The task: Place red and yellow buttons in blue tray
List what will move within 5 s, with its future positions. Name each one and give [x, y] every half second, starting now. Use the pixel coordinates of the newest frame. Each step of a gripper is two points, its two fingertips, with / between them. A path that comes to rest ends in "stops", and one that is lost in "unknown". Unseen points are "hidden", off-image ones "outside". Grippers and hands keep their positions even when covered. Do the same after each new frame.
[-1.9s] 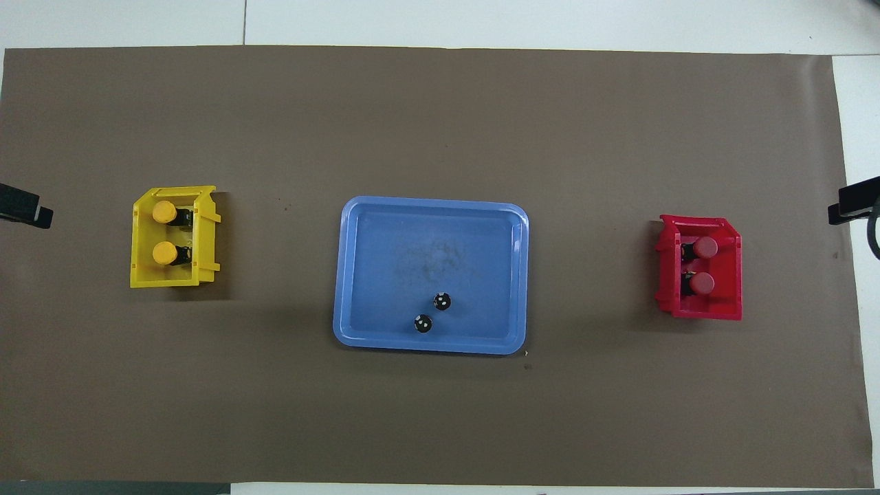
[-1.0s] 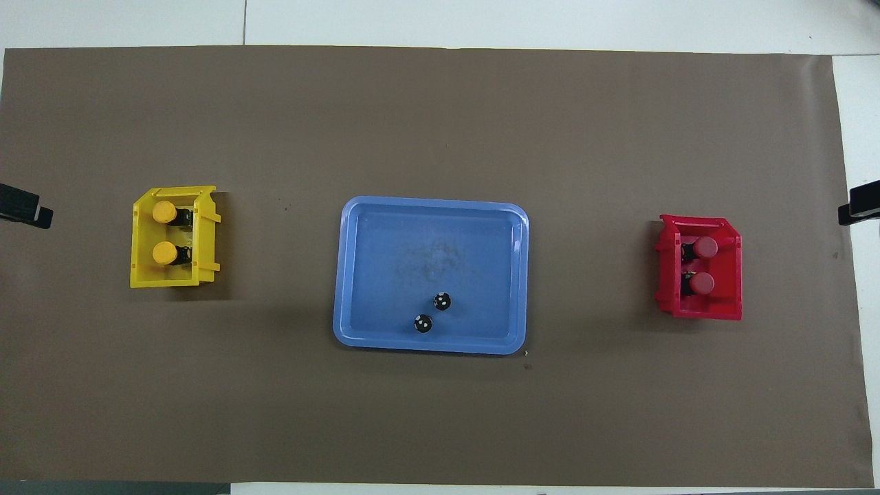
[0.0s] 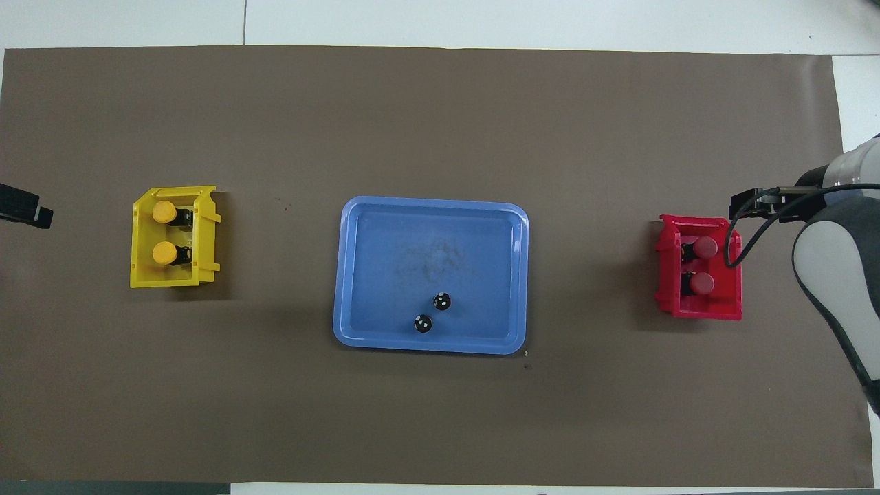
red push button: [701, 249] [701, 249] [701, 249] [701, 249] [701, 248] [702, 246] [689, 237] [592, 189] [531, 159] hidden hidden
robot's left gripper: [41, 218]/outside [44, 212]/outside [46, 212]/outside [46, 218]/outside [34, 219]/outside [34, 219]/outside [35, 219]/outside [72, 207]/[4, 202] [148, 206]/[101, 206] [169, 203]/[131, 205] [180, 208]/[145, 209]
robot's right gripper: [780, 214]/[733, 212] [742, 224]/[706, 223] [730, 228]/[696, 228] [717, 234]/[684, 235] [721, 240]/[688, 241] [715, 244]/[689, 245] [738, 228]/[714, 230] [695, 172]/[666, 171] [497, 191]/[471, 188] [462, 227]/[439, 224] [448, 241]/[426, 238]

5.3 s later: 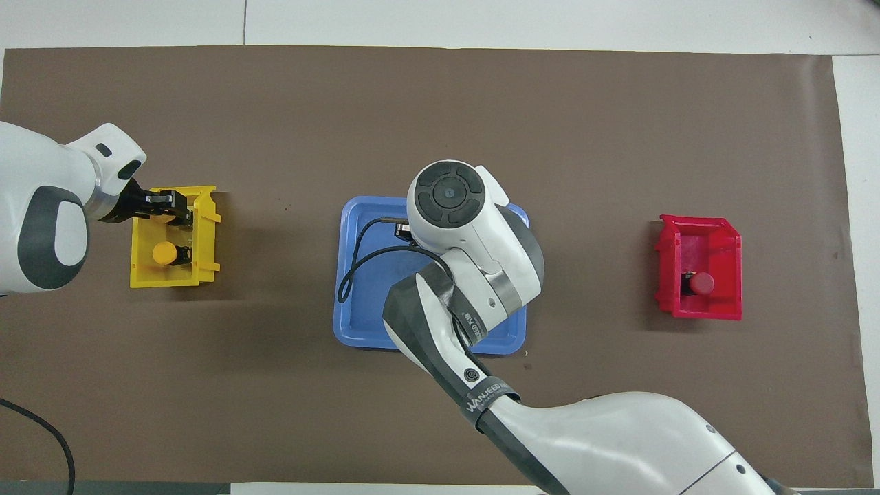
red push button: [698, 283] [698, 283] [698, 283] [698, 283] [698, 283] [698, 283] [698, 283] [698, 283] [708, 273] [716, 222] [578, 221]
yellow push button: [171, 214] [171, 214] [169, 212] [156, 186] [310, 210] [380, 234] [396, 244] stops
robot's left gripper: [180, 209]/[145, 211] [178, 209]/[146, 211] [169, 205]/[147, 207] [169, 178]/[141, 180] [338, 205]/[313, 205] [399, 229]/[377, 231] [406, 234]/[377, 238] [367, 223]/[324, 231] [178, 193]/[110, 196] [143, 192]/[85, 194] [164, 229]/[123, 231]
robot's right gripper: [451, 243]/[426, 240] [546, 189]/[504, 186] [726, 234]/[685, 236] [735, 269]/[698, 272] [721, 267]/[686, 269] [725, 271]/[690, 272] [721, 272]/[687, 273] [716, 278]/[683, 279] [714, 274]/[692, 275] [745, 214]/[717, 216] [555, 200]/[529, 198]

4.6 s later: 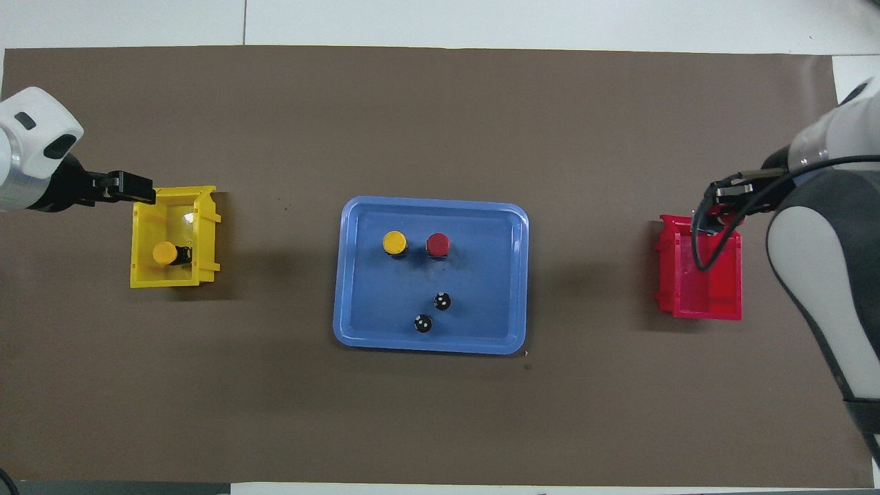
red push button: [716, 214] [559, 222] hidden hidden hidden [496, 252] stops
yellow push button: [171, 254] [171, 254] [171, 254] [171, 254] [187, 236] [261, 227] [362, 245] stops
robot's left gripper: [148, 196]/[91, 199] [167, 233]/[128, 236] [177, 244]/[139, 246] [182, 250]/[148, 252] [159, 232]/[135, 233] [295, 225]/[269, 227] [365, 236]/[342, 239] [366, 239]/[344, 242] [369, 236]/[339, 240] [313, 218]/[254, 228] [142, 219]/[71, 218]
robot's right gripper: [730, 206]/[701, 207] [542, 203]/[516, 201] [513, 233]/[491, 232] [508, 248]/[486, 247] [528, 234]/[476, 231] [756, 191]/[683, 179] outside/[817, 222] outside/[856, 231] outside/[855, 228] stops

